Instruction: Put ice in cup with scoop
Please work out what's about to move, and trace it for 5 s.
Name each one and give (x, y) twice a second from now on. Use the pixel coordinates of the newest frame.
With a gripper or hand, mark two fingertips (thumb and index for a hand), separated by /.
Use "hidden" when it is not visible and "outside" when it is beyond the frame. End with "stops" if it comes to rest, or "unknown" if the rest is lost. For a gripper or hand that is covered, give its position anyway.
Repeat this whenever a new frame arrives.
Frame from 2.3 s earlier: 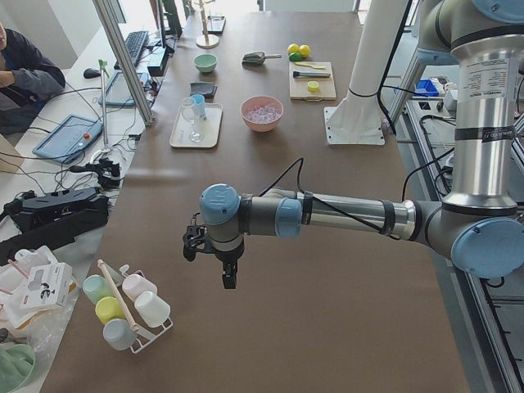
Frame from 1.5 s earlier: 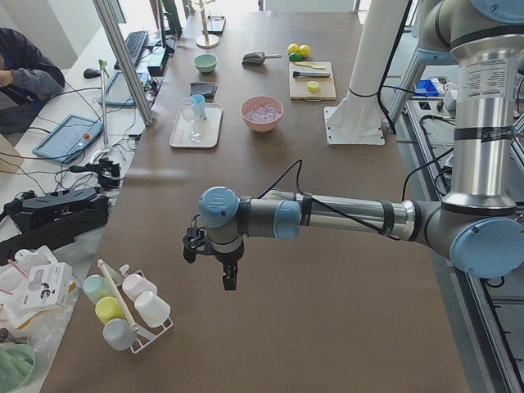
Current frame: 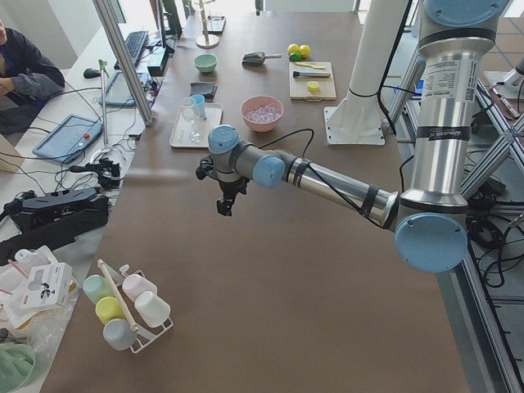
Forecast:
metal scoop: (258, 58) (258, 58) (258, 58) (258, 58) (258, 58) (258, 58) (258, 57) (256, 51) (253, 46) (247, 43) (245, 42)
human hand: (3, 81)/(0, 88) (5, 84)/(0, 92) (6, 88)/(0, 95) (7, 91)/(0, 98) (8, 92)/(1, 101) (7, 92)/(0, 100) (6, 90)/(0, 99) (5, 86)/(0, 94) (3, 81)/(0, 88) (4, 74)/(0, 80) (4, 70)/(0, 75)
robot's left gripper: (229, 214)/(242, 195) (238, 177)/(255, 162) (256, 156)/(274, 145) (261, 151)/(280, 143) (260, 148)/(279, 144) (262, 143)/(281, 143) (259, 139)/(278, 140) (254, 139)/(273, 139) (251, 137)/(269, 136) stops
robot's right gripper: (259, 14)/(260, 9) (260, 27)/(264, 21) (260, 40)/(264, 34) (267, 51)/(270, 45) (274, 60)/(276, 53) (276, 61)/(278, 54) (277, 61)/(279, 54) (277, 59)/(278, 57) (274, 48)/(274, 46) (265, 41)/(264, 39) (263, 37)/(260, 36)

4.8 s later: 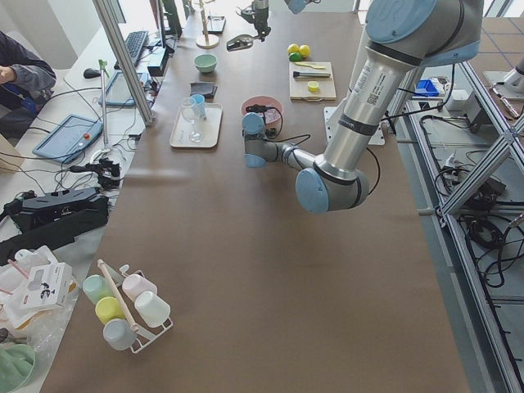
metal scoop: (242, 42) (250, 42) (257, 43) (260, 50) (259, 61) (259, 69) (261, 75) (264, 78) (264, 80) (262, 83) (259, 86)
robot's right gripper: (263, 40)/(261, 38) (263, 30)/(260, 29) (264, 26)/(260, 26) (260, 28)/(256, 29) (258, 37)/(254, 38) (258, 39)/(253, 40) (265, 47)/(260, 47) (268, 48)/(264, 49) (267, 48)/(263, 48) (266, 49)/(262, 49) (264, 53)/(260, 53)

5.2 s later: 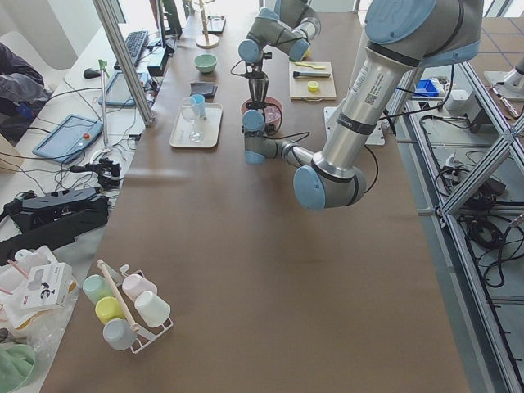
metal scoop: (258, 88) (257, 92) (256, 95) (256, 97) (255, 100) (255, 103) (255, 103) (256, 100) (257, 97) (254, 94) (250, 91)
robot's right gripper: (263, 55)/(259, 55) (262, 61)/(258, 61) (262, 67)/(258, 67) (261, 71)/(257, 71) (260, 78)/(256, 77) (262, 83)/(258, 82) (263, 87)/(259, 86) (265, 84)/(261, 83) stops

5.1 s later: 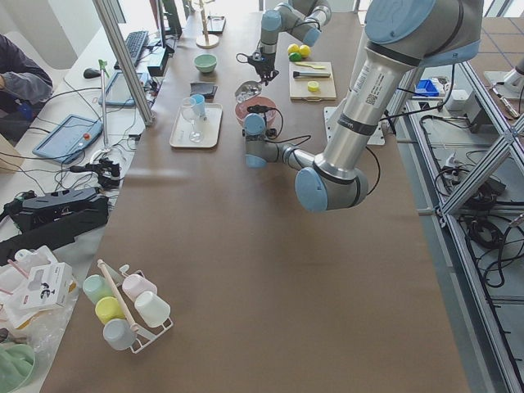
metal scoop: (250, 90) (241, 81) (233, 72) (225, 70) (218, 74) (211, 78) (208, 79) (209, 79) (209, 79) (208, 72) (205, 62)
robot's left gripper: (251, 135)/(269, 135) (248, 138)/(266, 138) (241, 140)/(261, 138) (235, 143)/(254, 137) (222, 161)/(241, 156) (215, 178)/(234, 174) (211, 219)/(229, 208) (224, 271)/(235, 247) (235, 297)/(241, 268) (243, 303)/(248, 274) (244, 303)/(249, 274)
robot's right gripper: (267, 84)/(264, 82) (257, 75)/(254, 73) (253, 68)/(250, 66) (250, 62)/(247, 60) (239, 62)/(237, 59) (233, 65)/(231, 63) (231, 67)/(229, 65) (234, 63)/(232, 61) (234, 61)/(232, 59) (232, 59)/(229, 57) (229, 49)/(227, 47)

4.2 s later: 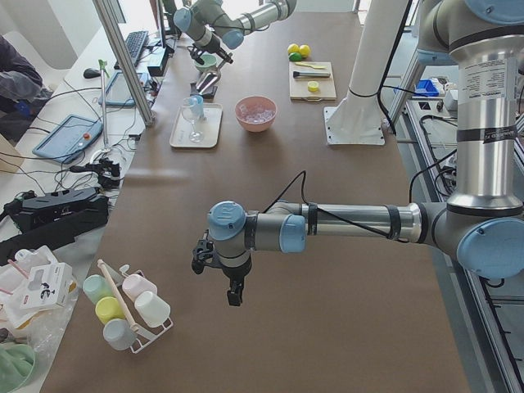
metal scoop: (210, 79) (207, 69) (206, 59) (220, 51) (233, 43) (243, 41) (249, 47) (251, 50) stops
human hand: outside outside outside outside outside (4, 68)/(0, 74) (5, 69)/(0, 74) (5, 69)/(0, 75) (5, 71)/(0, 77) (3, 80)/(0, 87) (3, 77)/(0, 83)
robot's right gripper: (233, 60)/(231, 58) (231, 58)/(229, 56) (229, 44)/(227, 42) (240, 42)/(239, 39) (257, 41)/(257, 39) (265, 44)/(266, 42) (269, 49)/(270, 47) (271, 52)/(271, 50) (271, 54)/(271, 50) (265, 51)/(266, 43) (256, 20)/(257, 13)

